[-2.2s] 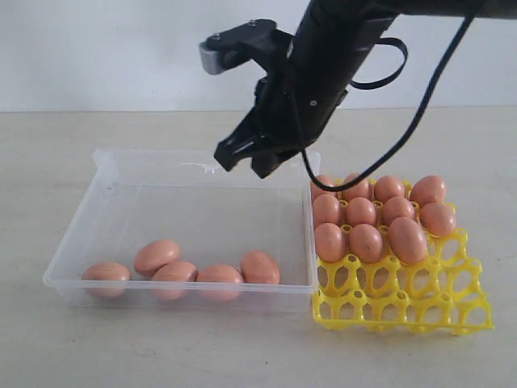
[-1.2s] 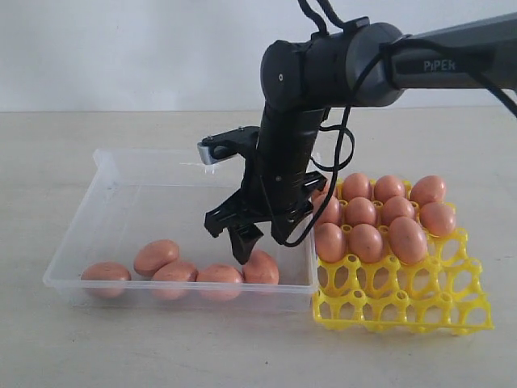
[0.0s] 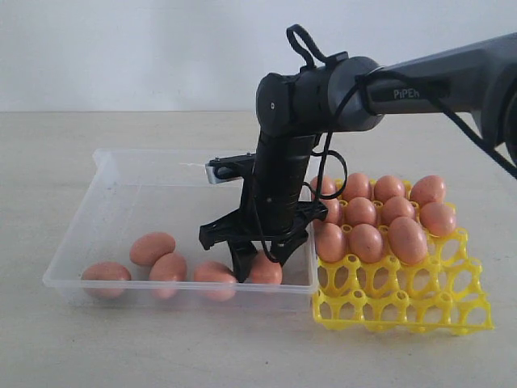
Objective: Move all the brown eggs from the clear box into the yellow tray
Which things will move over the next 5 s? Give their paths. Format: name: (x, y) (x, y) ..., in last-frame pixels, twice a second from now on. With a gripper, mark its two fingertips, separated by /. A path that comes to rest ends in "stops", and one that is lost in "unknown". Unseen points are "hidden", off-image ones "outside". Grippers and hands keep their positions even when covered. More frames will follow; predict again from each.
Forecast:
brown egg: (265, 271) (254, 253) (214, 158) hidden (433, 129) (446, 205) (449, 225) (456, 226) (454, 228) (453, 229) (449, 237)
robot's right gripper: (238, 278)/(273, 268) (229, 256)/(260, 245) (188, 146)/(225, 139) (456, 30)/(490, 50) (397, 119)/(416, 119) (440, 189)/(472, 184) (435, 220)/(465, 214) (434, 218)/(464, 209) (436, 215)/(466, 208) (431, 221)/(461, 216) (429, 220)/(461, 214)

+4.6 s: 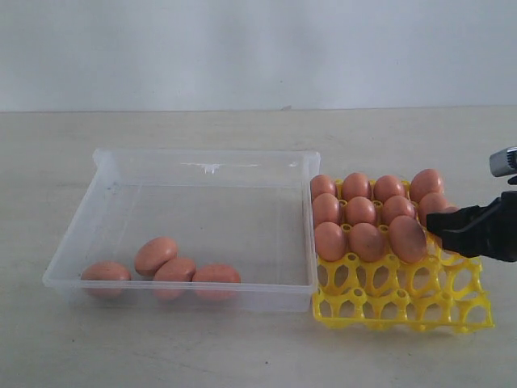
brown egg: (453, 230) (448, 239) (446, 245) (446, 246) (446, 246) hidden hidden hidden hidden hidden hidden
brown egg: (156, 256) (156, 256) (156, 256) (156, 256) (155, 256) (153, 254) (150, 252) (146, 260) (140, 274) stops
brown egg: (174, 278) (174, 278) (174, 278) (174, 278) (173, 278) (168, 278) (163, 279) (167, 279) (176, 278) stops
robot's right gripper: (431, 221)/(461, 216) (426, 220)/(462, 214) (426, 171)/(464, 183) (247, 77)/(248, 77) (200, 218)/(200, 218) (131, 237)/(175, 224) (138, 252)/(187, 251) (121, 239)/(165, 245) (153, 257)/(153, 257) (131, 244)/(159, 230) (120, 235)/(172, 221)

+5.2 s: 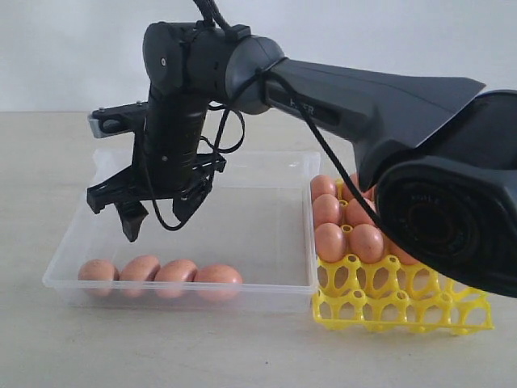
brown egg: (99, 277) (99, 277) (99, 277) (99, 277) (99, 277) (99, 277) (99, 277) (100, 277) (104, 277) (127, 268) (122, 232)
brown egg: (140, 276) (140, 276) (140, 276) (140, 276) (140, 276) (140, 276) (140, 276) (140, 275) (141, 275) (153, 273) (150, 273)
brown egg: (175, 278) (175, 278) (175, 278) (175, 278) (175, 278) (175, 278) (175, 278) (175, 278) (176, 278) (187, 277) (185, 277)
robot's right gripper: (130, 235)/(177, 216) (133, 204)/(176, 190) (181, 254)/(219, 235) (196, 256)/(230, 234) (201, 256)/(226, 234) (200, 222)/(200, 222) (112, 176)/(112, 176) (115, 236)/(124, 232) (82, 262)/(126, 240) (107, 278)/(145, 253) (106, 264)/(139, 244)

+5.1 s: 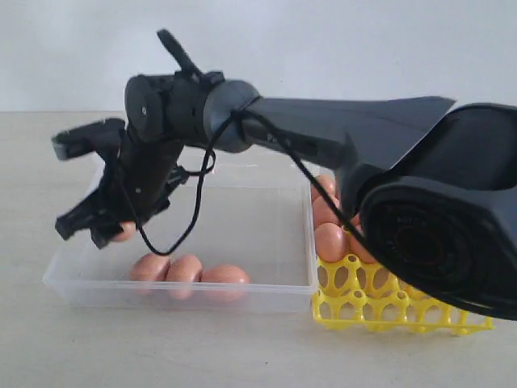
brown egg: (120, 226) (66, 110) hidden (325, 136) (326, 247) (330, 270) stops
brown egg: (149, 272) (151, 272) (150, 271) (149, 271) (148, 271) (141, 268) (137, 267) stops
brown egg: (184, 276) (184, 276) (184, 276) (184, 276) (183, 276) (174, 276) (171, 275) stops
robot's right gripper: (99, 247)/(133, 229) (29, 118)/(81, 97) outside/(466, 17) (312, 170)/(326, 164) (319, 275)/(340, 256) (319, 291)/(341, 270) (317, 289)/(343, 265) (314, 280)/(343, 259) (329, 223)/(352, 212) (354, 259)/(354, 259) (359, 279)/(359, 279)

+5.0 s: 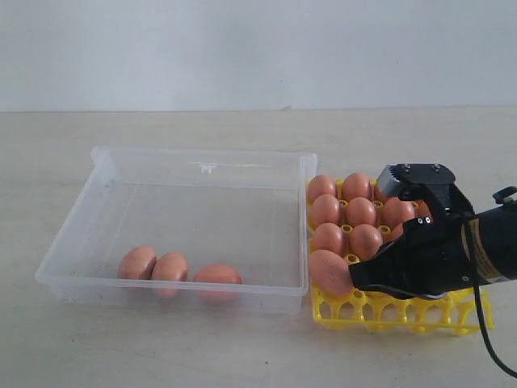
robot's right gripper: (359, 279)/(359, 279) (365, 275)/(365, 275) (354, 266)/(354, 266) (361, 268)/(361, 268) (357, 91)/(357, 91) (330, 104)/(330, 104) (187, 186)/(206, 169) (199, 247)/(227, 215) (216, 286)/(235, 249) (203, 275)/(223, 239) (198, 283)/(230, 252)

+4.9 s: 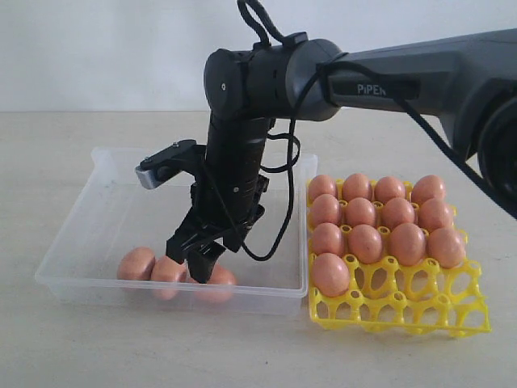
brown egg: (212, 284) (229, 276) (257, 138) (416, 94) (389, 215) (376, 266) (373, 267) (372, 270) (372, 275) stops
robot's right gripper: (197, 279)/(228, 249) (208, 300)/(234, 275) (229, 153)/(272, 137) (363, 74)/(390, 77) (377, 233)/(401, 227) (357, 267)/(386, 256) (350, 267)/(378, 257) (346, 267)/(379, 255) (344, 209)/(377, 200) (248, 26)/(249, 26) (248, 165)/(248, 165)

